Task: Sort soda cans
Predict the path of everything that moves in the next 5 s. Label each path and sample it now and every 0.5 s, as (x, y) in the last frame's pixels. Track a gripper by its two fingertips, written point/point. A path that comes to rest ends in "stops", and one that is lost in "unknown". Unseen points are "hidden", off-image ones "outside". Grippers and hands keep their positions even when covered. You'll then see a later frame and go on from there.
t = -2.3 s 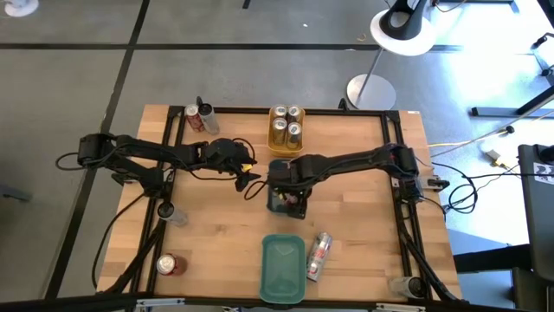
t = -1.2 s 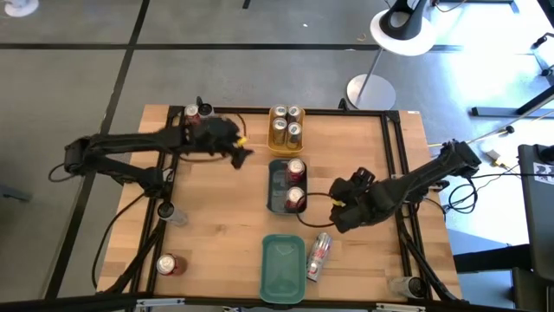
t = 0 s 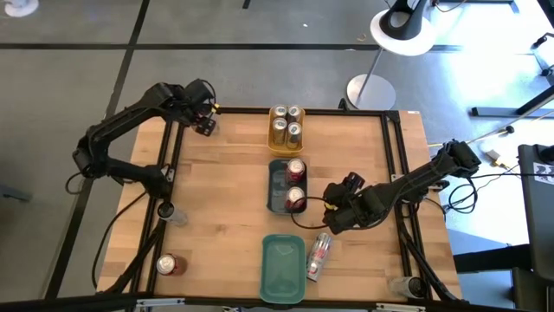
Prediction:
slim silver can: (319, 257) (319, 257) (319, 257) (319, 257) (318, 257) (317, 257) (316, 257) (322, 250) (316, 230) (308, 213) (296, 202)
robot's left gripper: (187, 118)/(202, 126) (214, 132)/(226, 143) (242, 164)/(250, 178) (242, 178)/(247, 194) (241, 184)/(246, 201) (241, 182)/(246, 199) (241, 182)/(246, 199) (241, 182)/(246, 199) (254, 183)/(257, 201) (275, 185)/(276, 205) (278, 187)/(278, 209)
robot's right gripper: (326, 205)/(336, 187) (328, 212)/(337, 193) (333, 251)/(331, 228) (321, 270)/(316, 246) (324, 273)/(312, 253) (328, 256)/(318, 238) (328, 254)/(322, 240) (333, 251)/(330, 237) (327, 240)/(329, 225) (303, 221)/(308, 205) (293, 209)/(298, 193)

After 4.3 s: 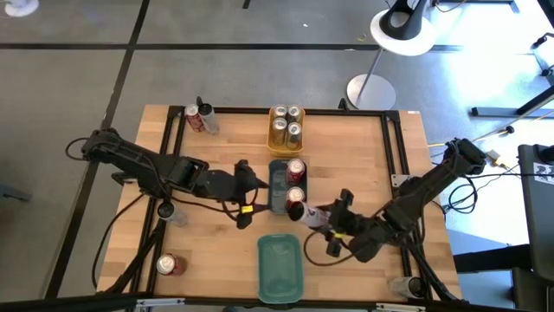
slim silver can: (312, 217) (300, 206) (292, 199) (289, 197) (281, 193) (251, 176) (245, 172) stops
robot's left gripper: (270, 187)/(272, 206) (278, 185)/(278, 206) (284, 185)/(285, 207) (287, 184)/(288, 205) (285, 184)/(285, 204) (251, 163)/(258, 179) (248, 162)/(257, 175) (243, 160)/(252, 170) (242, 159)/(253, 170) (239, 152)/(249, 165) (233, 145)/(242, 160)
robot's right gripper: (311, 224)/(316, 209) (295, 213)/(300, 198) (287, 208)/(292, 192) (284, 206)/(290, 190) (286, 206)/(293, 184) (296, 205)/(302, 181) (290, 211)/(297, 186) (289, 211)/(297, 187) stops

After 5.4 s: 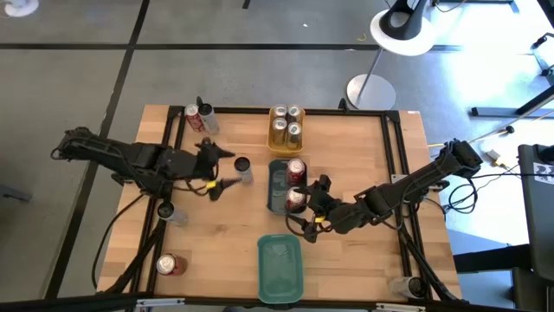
robot's left gripper: (236, 156)/(242, 179) (225, 214)/(214, 239) (240, 202)/(228, 231) (236, 190)/(234, 217) (199, 218)/(201, 242) (178, 243)/(184, 267) (168, 246)/(173, 270) (166, 252)/(171, 277) (167, 253)/(174, 278) (170, 258)/(175, 280) (171, 260)/(176, 277)

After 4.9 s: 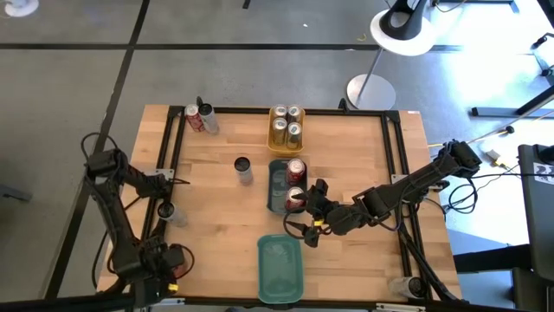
red soda can: (172, 265) (187, 261) (207, 253) (234, 236) (249, 216) (258, 195) (269, 172) (278, 171) (279, 174) stops
robot's left gripper: (170, 260)/(175, 277) (181, 257)/(186, 275) (205, 246)/(208, 264) (233, 221)/(235, 239) (250, 209)/(252, 227) (252, 181)/(254, 199) (269, 164)/(273, 181) (271, 165)/(274, 181) (274, 172)/(277, 187) (275, 169)/(279, 186) (273, 165)/(276, 183)
robot's right gripper: (286, 221)/(292, 197) (288, 221)/(294, 198) (289, 222)/(294, 200) (276, 225)/(277, 218) (264, 218)/(264, 217) (265, 198)/(265, 197) (295, 182)/(295, 181) (312, 171)/(312, 170) (314, 176)/(314, 176) stops

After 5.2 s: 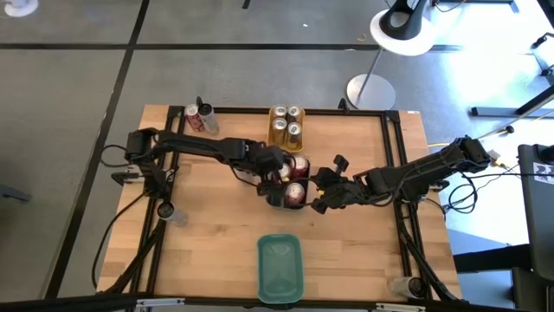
slim silver can: (209, 119) (209, 119) hidden (209, 119) hidden (209, 119) (209, 119) (209, 119) (217, 127) (234, 140) (241, 145)
robot's left gripper: (271, 164)/(274, 182) (264, 138)/(267, 158) (223, 108)/(233, 128) (203, 108)/(216, 128) (188, 110)/(207, 124) (194, 108)/(213, 118) (196, 105)/(216, 113) (202, 109)/(218, 117) (211, 114)/(221, 121) (228, 131)/(236, 141) (231, 134)/(239, 145)

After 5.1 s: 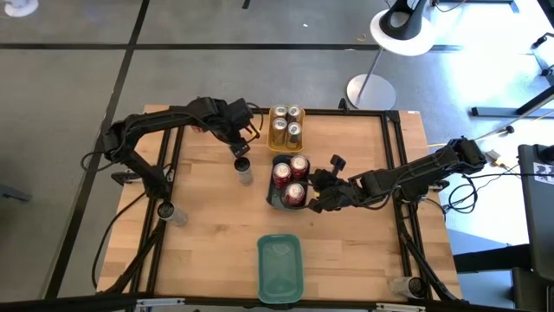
robot's left gripper: (233, 133)/(241, 144) (234, 132)/(242, 144) (232, 131)/(243, 145) (226, 121)/(239, 135) (212, 104)/(228, 116) (193, 96)/(213, 106) (186, 92)/(207, 101) (186, 98)/(206, 106) (187, 105)/(205, 115) (190, 113)/(208, 123) (199, 118)/(213, 127)

